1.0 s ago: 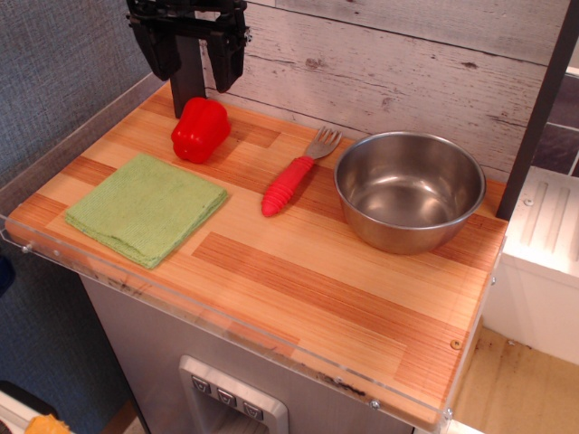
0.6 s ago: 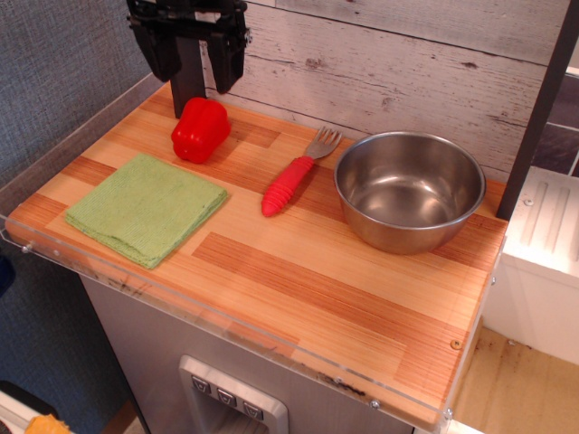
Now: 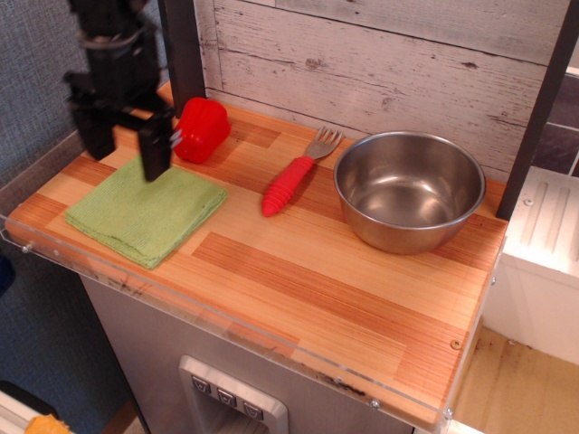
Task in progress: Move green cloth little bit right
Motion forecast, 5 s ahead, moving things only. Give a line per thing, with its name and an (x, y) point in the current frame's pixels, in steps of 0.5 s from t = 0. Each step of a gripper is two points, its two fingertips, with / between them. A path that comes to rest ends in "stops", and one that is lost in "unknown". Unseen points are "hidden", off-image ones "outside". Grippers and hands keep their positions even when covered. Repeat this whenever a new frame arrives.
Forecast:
green cloth: (146, 209) (146, 209) (146, 209) (164, 219) (242, 271) (285, 286) (291, 271) (301, 194) (318, 208) (298, 245) (279, 283)
black gripper: (102, 157)/(154, 179) (104, 179)/(155, 199) (123, 204)/(168, 226) (139, 215)/(186, 238) (214, 262)/(263, 293) (254, 284)/(317, 305) (257, 250)/(325, 271) (249, 170)/(317, 188) (225, 152)/(296, 170) (198, 153)/(267, 175) (171, 154)/(239, 180)

